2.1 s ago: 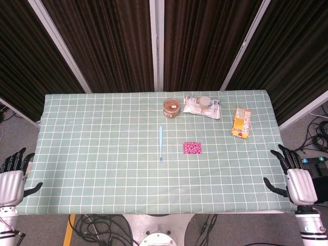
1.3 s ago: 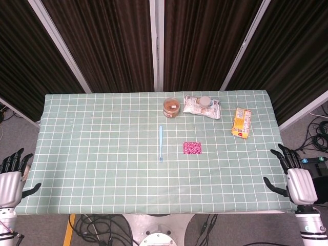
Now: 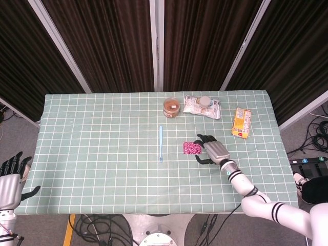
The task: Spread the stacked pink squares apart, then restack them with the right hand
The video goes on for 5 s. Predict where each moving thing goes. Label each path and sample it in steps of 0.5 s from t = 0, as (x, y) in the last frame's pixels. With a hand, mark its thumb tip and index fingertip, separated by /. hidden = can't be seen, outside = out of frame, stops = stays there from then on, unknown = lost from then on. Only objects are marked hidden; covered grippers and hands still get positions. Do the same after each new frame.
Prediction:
pink patterned card: (192, 148) (192, 148) (192, 152) (195, 165) (195, 168) stops
pink patterned card: (192, 148) (192, 148) (192, 150) (193, 152) (193, 152) (193, 152) (195, 152) (203, 154) (208, 155) (223, 157) (224, 157)
pink patterned card: (192, 148) (192, 148) (192, 148) (192, 149) (192, 149) (192, 149) (193, 149) (201, 149) stops
right robot hand: (196, 155)/(194, 142) (193, 154)/(192, 142) (193, 159)/(191, 147) (196, 171)/(193, 159) (195, 165)/(193, 152) (183, 162)/(181, 151) (188, 163)/(186, 152) (197, 164)/(195, 153) (203, 165)/(201, 154) (218, 168)/(218, 157) (211, 159)/(210, 145)

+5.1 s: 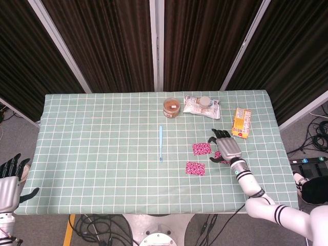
pink patterned card: (202, 149) (202, 149) (202, 149) (203, 151) (203, 159) (198, 166) (195, 167) stops
right robot hand: (210, 158)/(208, 142) (206, 156)/(203, 142) (204, 155)/(202, 142) (205, 158)/(203, 145) (204, 166)/(202, 153) (199, 172)/(199, 159) (196, 174)/(196, 161) (195, 174)/(196, 161) (196, 175)/(197, 162) (205, 171)/(207, 157) (218, 164)/(222, 150)

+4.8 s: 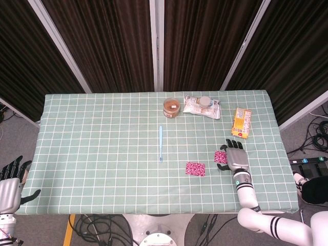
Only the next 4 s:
pink patterned card: (224, 157) (224, 157) (223, 158) (224, 158) (220, 158) (197, 166) (194, 169) stops
right robot hand: (217, 164)/(221, 150) (220, 164)/(224, 151) (220, 164)/(223, 152) (221, 164)/(224, 153) (217, 163)/(220, 152) (195, 171)/(196, 159) (193, 174)/(194, 162) stops

